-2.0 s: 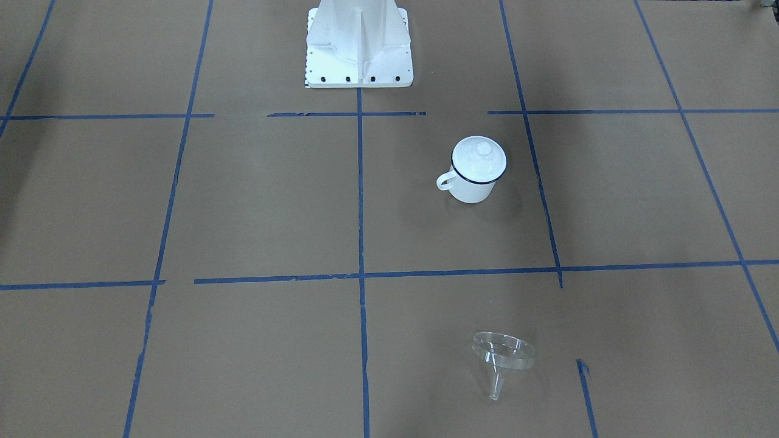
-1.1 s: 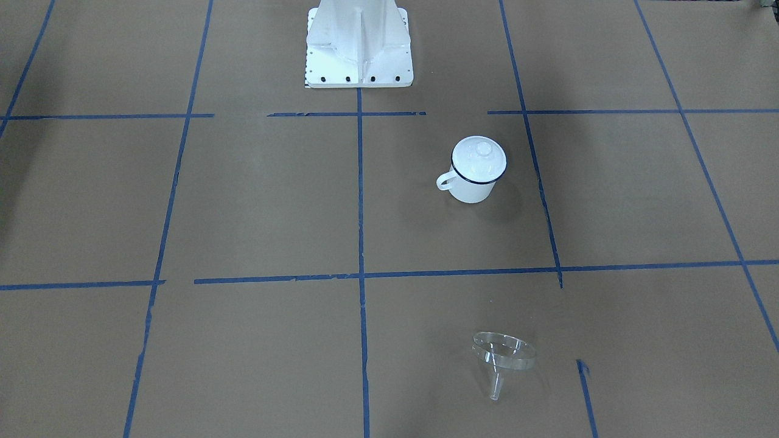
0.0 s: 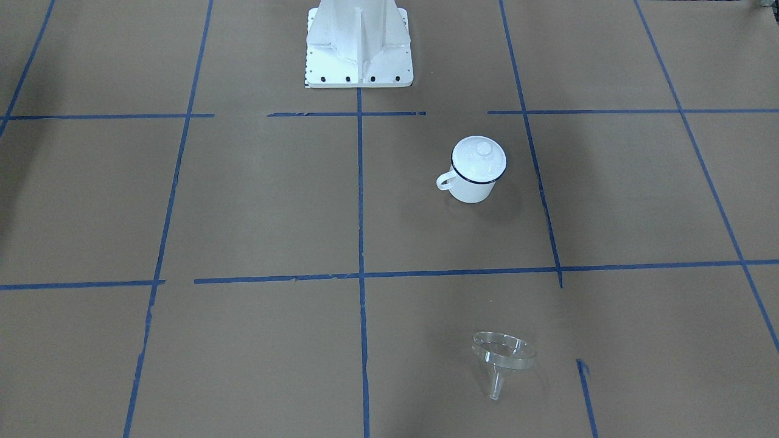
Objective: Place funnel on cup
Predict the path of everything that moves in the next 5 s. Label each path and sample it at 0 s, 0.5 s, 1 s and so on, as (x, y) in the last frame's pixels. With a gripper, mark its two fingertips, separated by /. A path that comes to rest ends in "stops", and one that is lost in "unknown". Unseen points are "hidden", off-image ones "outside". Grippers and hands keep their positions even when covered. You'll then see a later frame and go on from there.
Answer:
white round lid: (478, 157) (478, 157) (478, 157) (478, 157) (478, 157) (478, 157) (478, 157) (498, 144) (526, 126) (554, 108) (541, 119)
robot's left gripper: outside/(745, 156) (657, 160)/(607, 146) (542, 142)/(498, 137) (507, 157)/(468, 157) (501, 155)/(464, 156) (496, 152)/(465, 152) (491, 152)/(472, 153) (492, 147)/(475, 147) (529, 109)/(511, 108) (568, 104)/(551, 101) (546, 129)/(531, 126)

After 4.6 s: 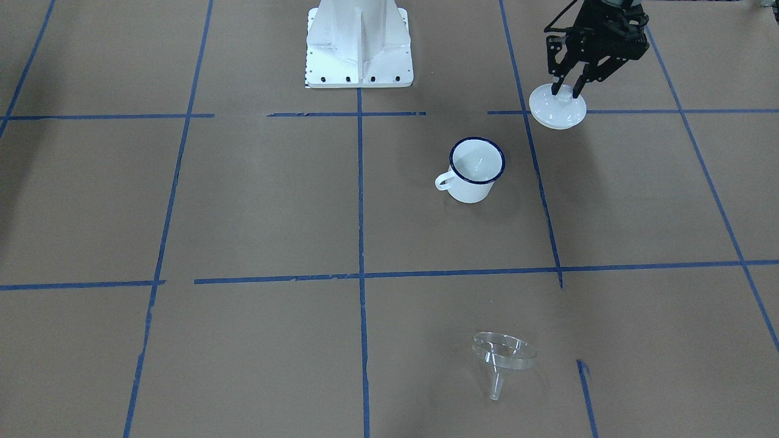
white round lid: (557, 106) (538, 121) (523, 132) (516, 134) stops
robot's left gripper: (566, 109)/(549, 106) (543, 129)/(529, 126) (534, 127)/(520, 125) (529, 130)/(515, 128) (531, 130)/(508, 128) (561, 124)/(523, 119) (553, 150)/(517, 147) (504, 236)/(475, 248) (506, 311)/(487, 332) (508, 342)/(491, 365) (505, 365)/(500, 373)

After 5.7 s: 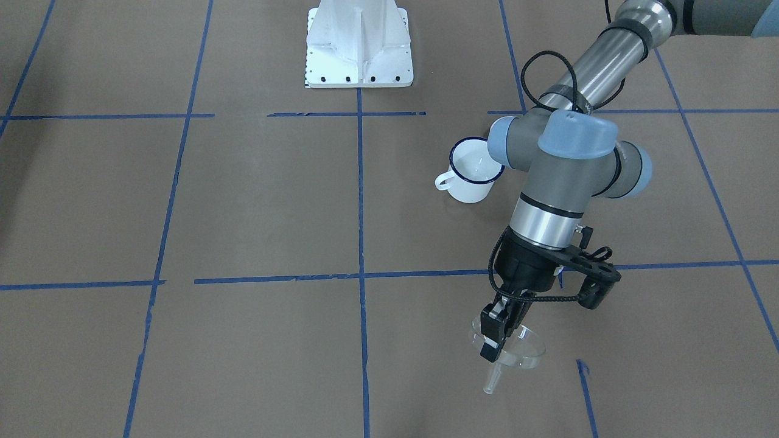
clear funnel: (505, 349) (503, 278) (498, 225) (493, 176) (488, 156) (482, 157) stops
robot's left gripper: (491, 359)/(490, 360) (482, 231)/(480, 231) (471, 141)/(469, 141) (462, 150)/(460, 151) (457, 163)/(455, 164) (454, 162)/(452, 162) (457, 165)/(447, 166) (485, 161)/(451, 159) (607, 181)/(557, 169) outside/(735, 159) outside

